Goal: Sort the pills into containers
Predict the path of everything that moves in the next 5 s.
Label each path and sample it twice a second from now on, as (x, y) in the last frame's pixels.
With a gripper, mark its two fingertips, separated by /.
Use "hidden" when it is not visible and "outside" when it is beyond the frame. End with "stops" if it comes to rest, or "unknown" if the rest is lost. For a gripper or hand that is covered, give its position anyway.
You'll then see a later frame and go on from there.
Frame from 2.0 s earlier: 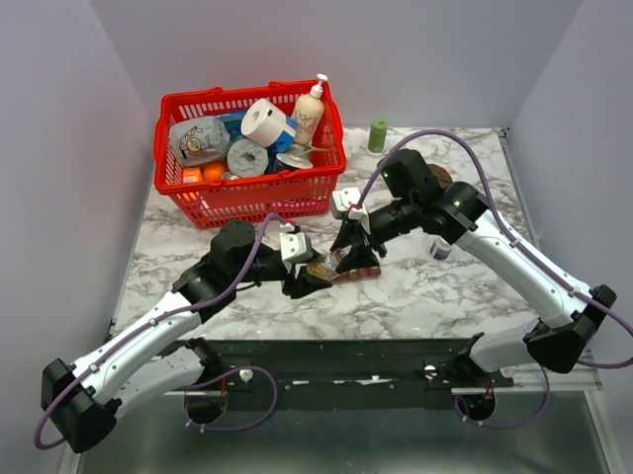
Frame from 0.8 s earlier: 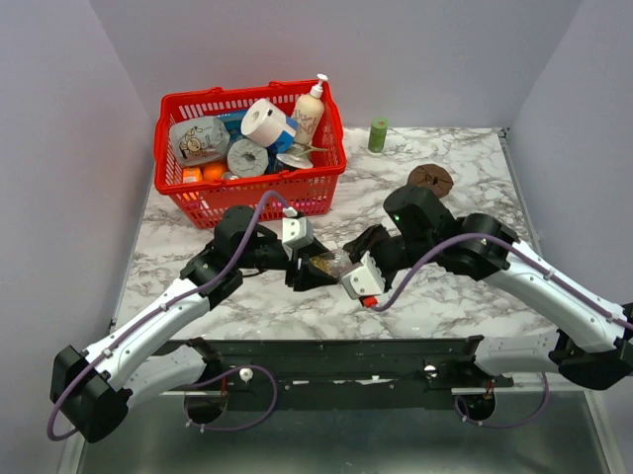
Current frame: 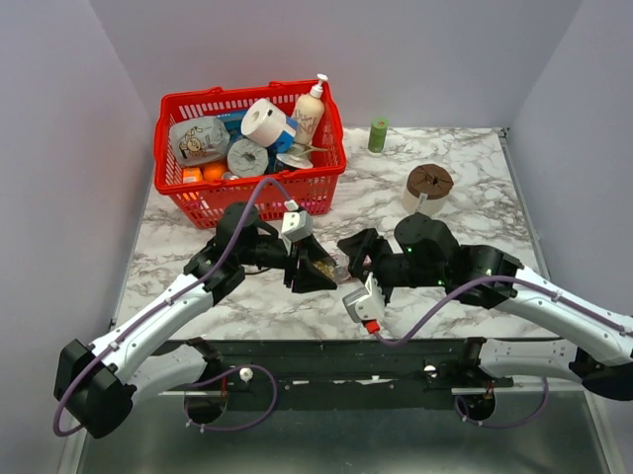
clear pill bottle: (330, 268) (327, 265) (321, 256) (318, 253) (316, 251) (316, 248) (318, 250) (324, 258) (327, 266) (328, 268) (323, 264)
small round bottle cap: (345, 271) (345, 263) (339, 250) (337, 245) (334, 242) (334, 239) (336, 242) (341, 251) (347, 263) (348, 266) (343, 260)
robot's left gripper: (338, 266)/(338, 284) (332, 263)/(333, 283) (324, 249)/(329, 270) (324, 247)/(330, 268) (324, 244)/(330, 266) (324, 241)/(330, 263) (325, 239)/(331, 261) (333, 257)/(335, 279) (335, 267)/(334, 289) (333, 261)/(334, 283) (329, 256)/(331, 278)
robot's right gripper: (352, 269)/(338, 243) (351, 276)/(340, 231) (340, 271)/(342, 238) (333, 261)/(338, 234) (330, 250)/(335, 229) (330, 250)/(335, 230) (332, 245)/(331, 231) (340, 269)/(332, 251) (345, 277)/(336, 264) (356, 290)/(341, 247) (326, 264)/(334, 231)

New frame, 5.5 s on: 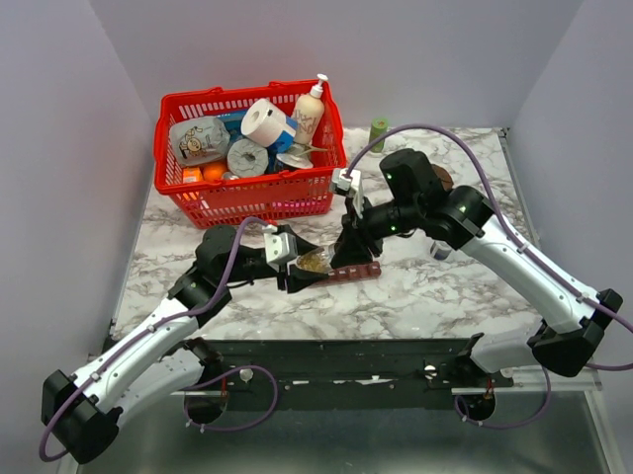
clear pill bottle: (318, 260) (324, 264) (328, 266) (325, 262) (322, 263) (325, 266) (327, 272) (327, 265) (327, 260) (327, 255) (338, 261)
small round bottle cap: (337, 254) (342, 259) (347, 263) (342, 258) (340, 258) (342, 263) (344, 268) (343, 259) (341, 253) (340, 246) (350, 253)
robot's left gripper: (326, 251)/(330, 274) (332, 257)/(334, 279) (334, 262)/(334, 284) (330, 257)/(332, 279) (329, 258)/(331, 280) (335, 259)/(335, 282) (336, 264)/(336, 285) (331, 262)/(333, 283) (331, 257)/(333, 279) (333, 253)/(336, 274) (347, 258)/(345, 278)
robot's right gripper: (332, 260)/(334, 250) (338, 268)/(331, 251) (345, 286)/(325, 253) (338, 284)/(334, 240) (334, 270)/(335, 253) (340, 274)/(332, 255) (349, 290)/(328, 262) (343, 267)/(342, 223) (334, 276)/(338, 245) (335, 261)/(334, 245) (352, 261)/(340, 246)

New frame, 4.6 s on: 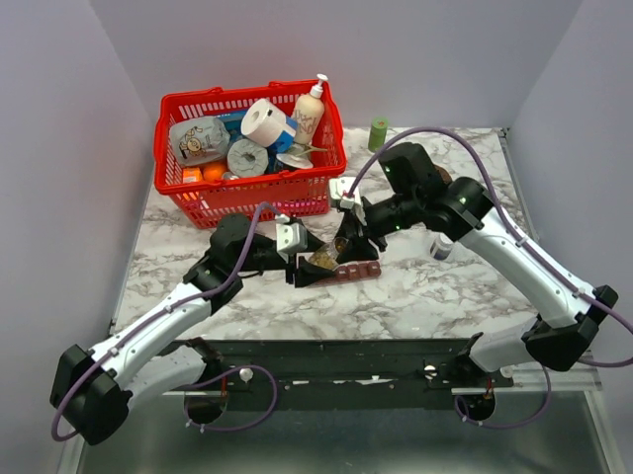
clear pill bottle: (327, 254) (339, 262) (336, 261) (334, 262) (329, 268) (331, 273) (335, 255) (331, 219) (330, 211) (339, 238) (341, 259)
small round bottle cap: (340, 245) (352, 254) (351, 251) (352, 247) hidden hidden (405, 248) stops
robot's left gripper: (336, 252)/(338, 273) (347, 259)/(345, 278) (342, 259)/(341, 280) (335, 258)/(335, 279) (329, 264)/(331, 284) (331, 272)/(333, 292) (343, 251)/(347, 273) (354, 206)/(356, 227) (341, 195)/(345, 221) (343, 235)/(348, 255) (345, 259)/(347, 277)
robot's right gripper: (336, 259)/(334, 242) (352, 262)/(340, 247) (349, 264)/(339, 247) (364, 234)/(362, 216) (399, 241)/(407, 233) (397, 247)/(410, 237) (393, 240)/(409, 225) (391, 240)/(407, 224) (391, 241)/(407, 225) (392, 243)/(408, 226) (418, 222)/(438, 206)

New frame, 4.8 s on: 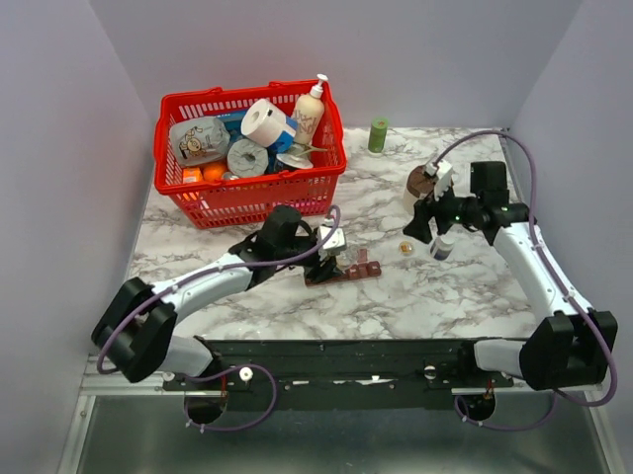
robot's right gripper: (404, 230)/(421, 212) (428, 218)/(449, 205) (440, 216)/(462, 205) (438, 217)/(460, 205) (439, 218)/(461, 207) stops

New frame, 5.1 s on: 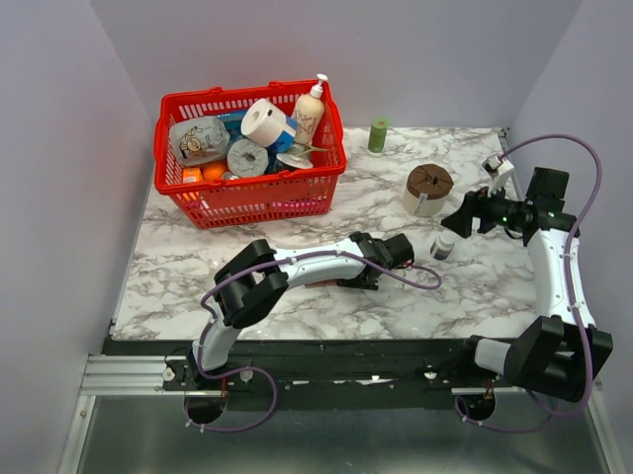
clear pill bottle: hidden hidden hidden hidden hidden (332, 243) (330, 254) (322, 267) (318, 271) (318, 272) (327, 279)
small round bottle cap: hidden hidden hidden (405, 248) (405, 248) (405, 248) (405, 248) (405, 248) hidden hidden (398, 232)
robot's left gripper: (341, 258)/(338, 276) (342, 259)/(339, 276) (341, 258)/(338, 276) (335, 254)/(335, 272) (328, 244)/(337, 262) (337, 233)/(347, 253) (340, 244)/(346, 267) (330, 258)/(336, 280) (326, 260)/(333, 281) (326, 261)/(333, 282) (330, 268)/(337, 289)
robot's right gripper: (443, 221)/(462, 210) (443, 221)/(462, 211) (443, 221)/(462, 211) (442, 222)/(462, 212) (441, 224)/(460, 213) (433, 237)/(448, 217) (415, 257)/(416, 224) (409, 262)/(406, 232) (406, 260)/(404, 233) (403, 255)/(403, 237) (400, 248)/(401, 236)

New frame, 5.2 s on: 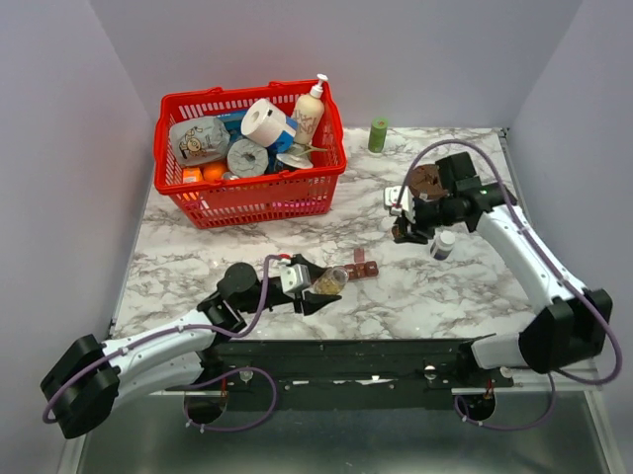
clear pill bottle: (330, 281) (350, 284) (350, 286) (350, 285) (348, 284) (343, 278) (335, 268) (338, 278) (342, 290) (341, 287) (338, 283)
small round bottle cap: (398, 232) (367, 270) (363, 277) (363, 275) (361, 274) (354, 268) (345, 258) (348, 270) (353, 284) (353, 280) (350, 276)
robot's left gripper: (338, 274)/(343, 295) (356, 280)/(358, 301) (354, 285)/(356, 306) (353, 285)/(354, 306) (352, 282)/(354, 303) (347, 281)/(351, 300) (336, 266)/(344, 285) (337, 275)/(342, 295) (346, 291)/(346, 312) (349, 288)/(349, 309) (333, 266)/(341, 285)
robot's right gripper: (395, 239)/(394, 225) (366, 279)/(359, 263) (363, 288)/(356, 272) (365, 282)/(358, 266) (362, 286)/(355, 270) (355, 282)/(350, 266) (343, 279)/(345, 258) (366, 275)/(355, 232) (369, 309)/(342, 276) (356, 298)/(343, 279) (341, 278)/(338, 260)

